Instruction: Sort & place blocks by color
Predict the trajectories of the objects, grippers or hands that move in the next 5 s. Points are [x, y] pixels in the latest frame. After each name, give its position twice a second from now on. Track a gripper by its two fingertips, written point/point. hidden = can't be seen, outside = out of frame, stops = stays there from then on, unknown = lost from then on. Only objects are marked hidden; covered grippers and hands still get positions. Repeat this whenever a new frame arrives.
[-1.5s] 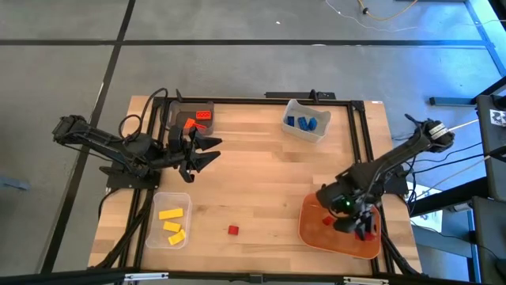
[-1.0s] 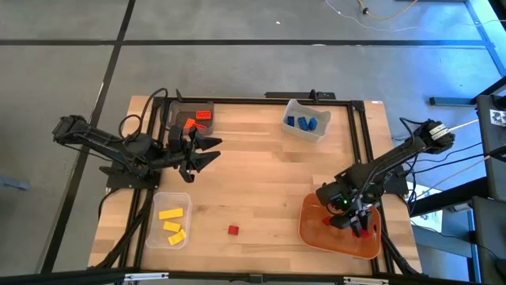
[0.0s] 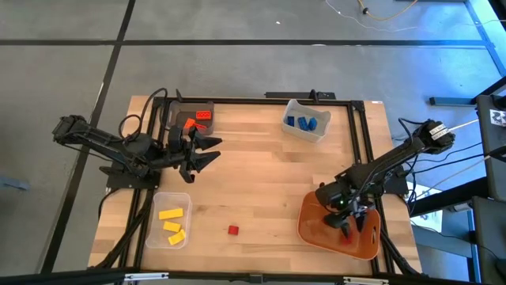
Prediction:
square red block: [233, 230] [233, 230] [233, 230] [233, 230] hidden hidden hidden hidden hidden hidden [228, 177]
robot's left gripper: [221, 140]/[220, 152] [221, 140]/[220, 152] [222, 141]/[222, 154] [225, 148]/[227, 162] [231, 192]/[228, 206] [239, 217]/[235, 236] [236, 222]/[233, 240] [236, 221]/[233, 239] [235, 220]/[232, 238] [230, 218]/[229, 224] [228, 176]/[230, 183]
robot's right gripper: [348, 238]/[359, 232] [342, 240]/[349, 234] [290, 198]/[288, 184] [281, 173]/[282, 157] [281, 166]/[284, 152] [281, 167]/[284, 152] [281, 167]/[284, 152] [280, 162]/[284, 148] [280, 162]/[284, 148] [280, 162]/[284, 148] [278, 162]/[283, 152]

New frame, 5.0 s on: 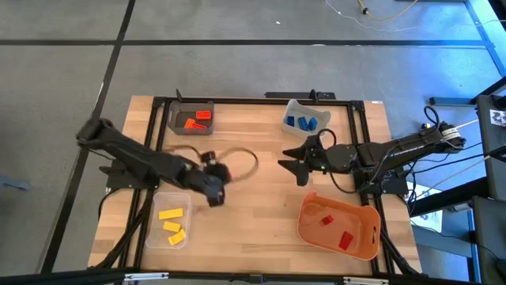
square red block: [228, 177] [235, 172] [242, 166] [250, 161] [257, 160] [259, 158] [259, 159] [259, 158] [260, 157] [265, 155] [287, 160]
robot's left gripper: [228, 176]/[230, 183] [239, 158]/[240, 164] [241, 157]/[242, 163] [253, 161]/[254, 167] [261, 158]/[262, 165] [262, 157]/[263, 164] [262, 156]/[263, 165] [261, 158]/[262, 167] [261, 156]/[262, 172] [245, 140]/[248, 159] [238, 144]/[240, 163]
robot's right gripper: [278, 162]/[283, 152] [266, 167]/[271, 165] [262, 165]/[265, 166] [252, 162]/[252, 168] [253, 159]/[252, 166] [252, 161]/[252, 165] [252, 162]/[252, 165] [252, 162]/[252, 166] [253, 161]/[252, 165] [256, 159]/[255, 162] [282, 157]/[282, 157]

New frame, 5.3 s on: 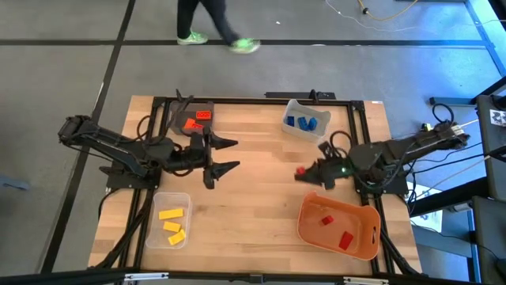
square red block: [301, 172] [326, 204] [331, 213] [334, 220] [338, 228] stops
robot's left gripper: [238, 143]/[240, 162] [237, 140]/[239, 158] [237, 140]/[239, 158] [237, 139]/[239, 157] [237, 139]/[239, 157] [232, 142]/[231, 161] [221, 132]/[220, 151] [222, 134]/[222, 148] [211, 130]/[211, 131] [199, 136]/[199, 136] [192, 145]/[192, 145]
robot's right gripper: [295, 177]/[295, 174] [321, 211]/[323, 203] [349, 232]/[352, 224] [343, 232]/[347, 225] [346, 236]/[352, 227] [326, 207]/[330, 198] [336, 146]/[337, 146] [322, 153]/[322, 153] [319, 150]/[319, 150] [316, 154]/[316, 154] [316, 153]/[316, 153]

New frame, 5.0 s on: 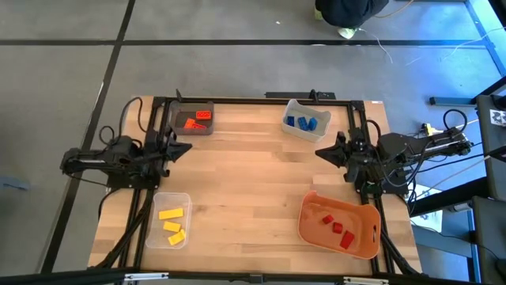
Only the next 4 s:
robot's left gripper: [192, 146]/[192, 146] [201, 163]/[201, 163] stops
robot's right gripper: [316, 153]/[316, 153] [316, 153]/[316, 153] [319, 154]/[319, 154] [349, 150]/[349, 150] [334, 155]/[334, 155] [319, 163]/[319, 163] [317, 158]/[317, 157] stops

